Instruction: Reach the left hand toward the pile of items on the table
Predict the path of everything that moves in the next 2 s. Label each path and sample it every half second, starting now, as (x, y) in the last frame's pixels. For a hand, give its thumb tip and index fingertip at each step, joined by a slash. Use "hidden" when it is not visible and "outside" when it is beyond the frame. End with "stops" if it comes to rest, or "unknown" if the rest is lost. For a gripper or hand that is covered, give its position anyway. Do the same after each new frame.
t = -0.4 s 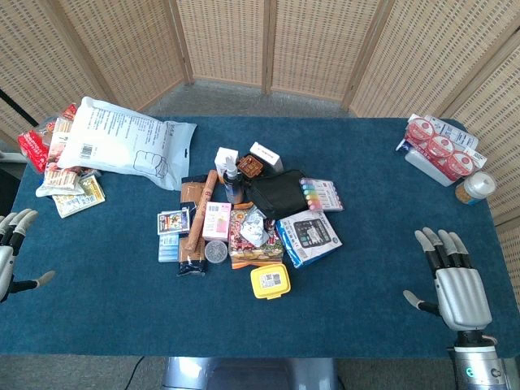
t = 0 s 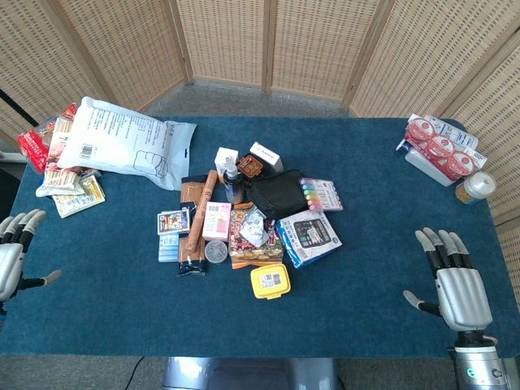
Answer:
small illustrated card box: (173, 222) (173, 222) (173, 222) (180, 215) (174, 202)
left robot hand: (60, 271)/(45, 211) (127, 249)/(126, 194) (161, 242)/(163, 190) (174, 234)/(177, 197) (172, 220)/(171, 183)

